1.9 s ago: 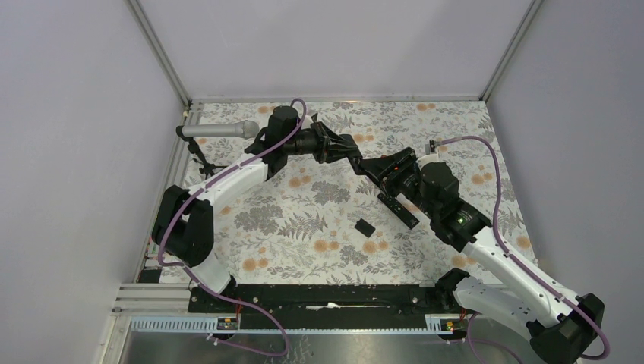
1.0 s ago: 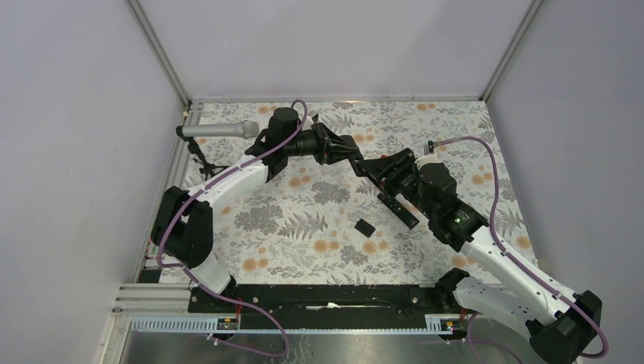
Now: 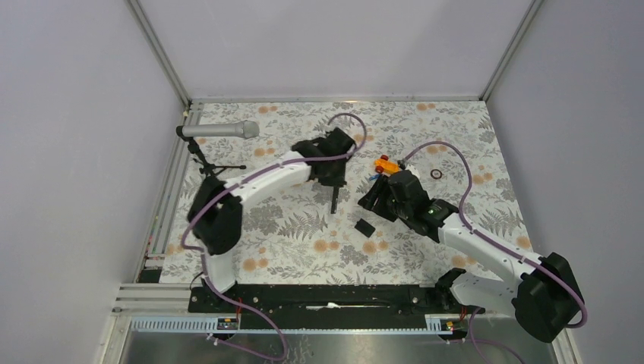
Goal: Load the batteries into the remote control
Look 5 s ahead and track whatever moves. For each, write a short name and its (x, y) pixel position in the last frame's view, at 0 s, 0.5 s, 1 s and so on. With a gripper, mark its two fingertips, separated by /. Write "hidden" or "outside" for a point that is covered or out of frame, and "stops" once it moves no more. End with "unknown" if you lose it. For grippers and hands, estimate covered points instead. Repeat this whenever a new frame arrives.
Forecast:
black remote with open battery compartment: (335, 193) (320, 201) (312, 183) (319, 171) (316, 167) (313, 162) (311, 160) (311, 159) (312, 159) (324, 156) (337, 151)
robot's left gripper: (337, 185)/(339, 185) (321, 194)/(324, 194) (316, 175)/(319, 176) (324, 165)/(326, 166) (324, 158)/(325, 160) (320, 157)/(321, 159) (318, 154)/(319, 156) (317, 153)/(319, 155) (318, 154)/(319, 156) (325, 150)/(327, 151) (347, 151)/(348, 150)
robot's right gripper: (359, 201)/(372, 207) (364, 207)/(377, 213) (366, 216)/(381, 219) (381, 184)/(390, 189) (380, 181)/(387, 184) (386, 183)/(392, 185) (388, 182)/(394, 183) (391, 179)/(394, 179) (391, 180)/(393, 180) (393, 167)/(395, 168) (394, 148)/(395, 149)

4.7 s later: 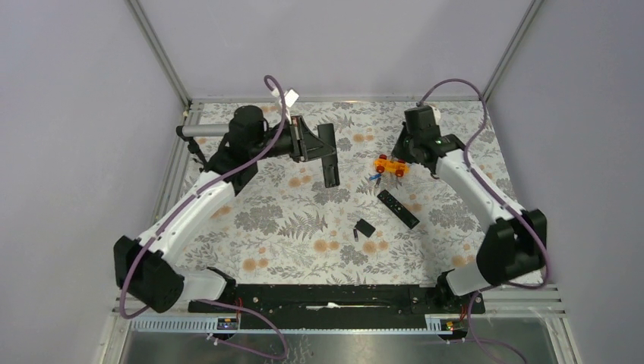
black remote with open battery compartment: (329, 155) (344, 148) (358, 141) (360, 139) (360, 138) (360, 137) stops
robot's left gripper: (334, 149)/(335, 149) (358, 149)/(359, 148) (365, 133)/(366, 132) (365, 134)/(365, 132) (365, 131)/(365, 130) (365, 131)/(365, 129) (365, 129)/(365, 128) (365, 128)/(365, 127) stops
robot's right gripper: (394, 153)/(396, 153) (385, 145)/(386, 146) (364, 147)/(365, 147) (368, 144)/(369, 144) (364, 147)/(366, 147) (363, 148)/(365, 148) (360, 148)/(365, 147) (360, 143)/(369, 142) (359, 135)/(374, 136) (353, 142)/(375, 155) (353, 133)/(366, 153)

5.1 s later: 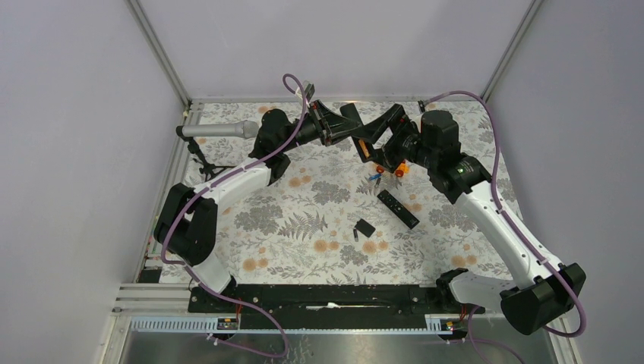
black remote with open battery compartment: (358, 133) (358, 131) (357, 129) (357, 129) (357, 129) (356, 128) (353, 128) (351, 128) (346, 153) (340, 188) (333, 201)
orange battery: (363, 148) (364, 146) (364, 144) (364, 144) (365, 144) (365, 143) (362, 142) (361, 142) (352, 168) (342, 200) (335, 212)
robot's left gripper: (361, 125)/(361, 123) (360, 122)/(361, 121) (360, 120)/(360, 119) (360, 120)/(360, 119) (360, 120)/(360, 119) (360, 119)/(360, 117) (356, 118)/(356, 116) (354, 120)/(354, 118) (351, 140)/(352, 138) (344, 186)/(346, 186) (328, 195)/(330, 196)
robot's right gripper: (352, 132)/(365, 152) (357, 130)/(365, 150) (357, 128)/(363, 146) (358, 131)/(362, 143) (358, 132)/(361, 142) (357, 131)/(362, 146) (358, 129)/(365, 148) (363, 130)/(371, 145) (363, 139)/(378, 151) (356, 201)/(371, 206) (353, 207)/(368, 211)

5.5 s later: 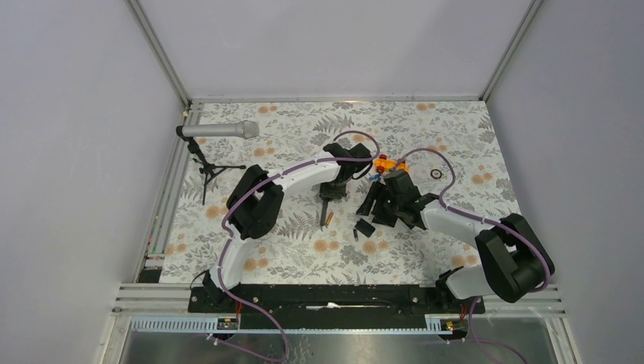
black remote with open battery compartment: (325, 206) (308, 189) (289, 184) (283, 182) (288, 182) (296, 181) (337, 159) (354, 156) (360, 151) (361, 145) (360, 141)
orange battery: (329, 218) (326, 216) (326, 216) (329, 215) (342, 204) (358, 191) (374, 160) (359, 160) stops
robot's left gripper: (325, 198)/(327, 199) (308, 180)/(311, 180) (286, 171)/(289, 170) (280, 169)/(283, 168) (281, 169)/(284, 169) (295, 170)/(298, 169) (342, 155)/(344, 154) (361, 149)/(362, 149) (364, 143)/(365, 142) (366, 138)/(367, 137) (364, 134)/(365, 132)
robot's right gripper: (357, 212)/(372, 219) (352, 211)/(363, 216) (320, 208)/(333, 213) (327, 213)/(334, 215) (332, 213)/(335, 214) (360, 185)/(363, 185) (375, 150)/(378, 151) (356, 151)/(358, 151) (360, 145)/(362, 145) (362, 150)/(364, 150) (361, 151)/(364, 151)

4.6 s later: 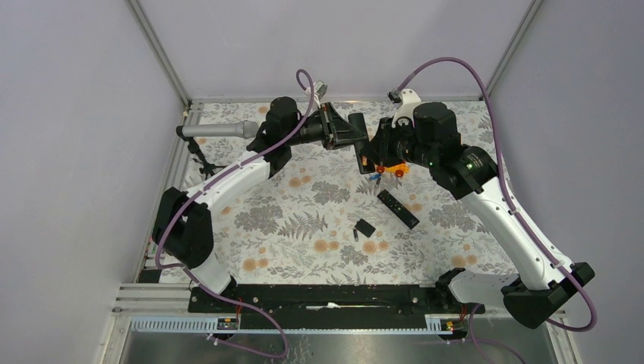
black remote with open battery compartment: (361, 144) (360, 140) (359, 138) (358, 137) (358, 137) (358, 137) (353, 133) (348, 126) (346, 123) stops
orange battery: (364, 161) (363, 161) (362, 159) hidden hidden (361, 153) (358, 149) (355, 143) (354, 140) stops
robot's left gripper: (366, 136)/(366, 135) (364, 133)/(364, 132) (364, 132)/(364, 131) (364, 130)/(364, 129) (363, 130)/(364, 129) (361, 130)/(361, 128) (358, 125)/(358, 124) (351, 117)/(351, 116) (350, 115)/(350, 114) stops
robot's right gripper: (362, 150)/(364, 150) (361, 151)/(363, 151) (359, 150)/(361, 149) (355, 149)/(362, 147) (352, 142)/(368, 140) (353, 134)/(376, 146) (347, 137)/(363, 157) (347, 120)/(356, 139) (348, 123)/(355, 137) stops

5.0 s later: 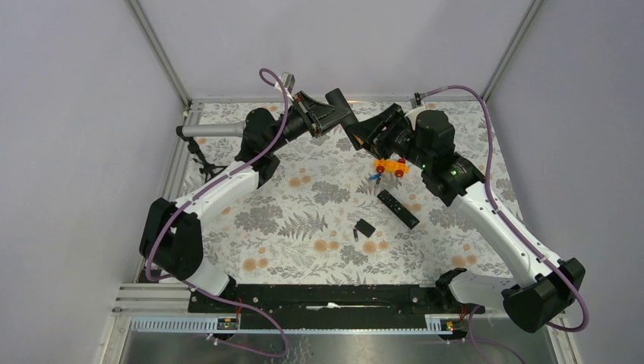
black remote with open battery compartment: (344, 120) (343, 119) (337, 119) (338, 128) (339, 129) (339, 129) (338, 129) (337, 129) (335, 128) (328, 129) (317, 143)
orange battery: (356, 138) (355, 137) (348, 135) (346, 144) (346, 144) (346, 144) (345, 145) (343, 145) (338, 144) (333, 146) (318, 161)
robot's left gripper: (350, 111)/(350, 110) (349, 110)/(349, 108) (342, 110)/(342, 109) (341, 121)/(341, 120) (341, 120)/(342, 119) (341, 120)/(342, 119) (341, 121)/(342, 120) (341, 121)/(341, 120) (339, 120)/(340, 118) (333, 122)/(334, 121) (322, 137)/(323, 136)
robot's right gripper: (347, 127)/(352, 135) (347, 127)/(351, 133) (345, 123)/(356, 139) (354, 129)/(364, 132) (353, 139)/(363, 139) (354, 141)/(360, 140) (350, 144)/(357, 142) (349, 147)/(354, 145) (343, 148)/(349, 146) (345, 150)/(354, 148) (348, 160)/(362, 159)

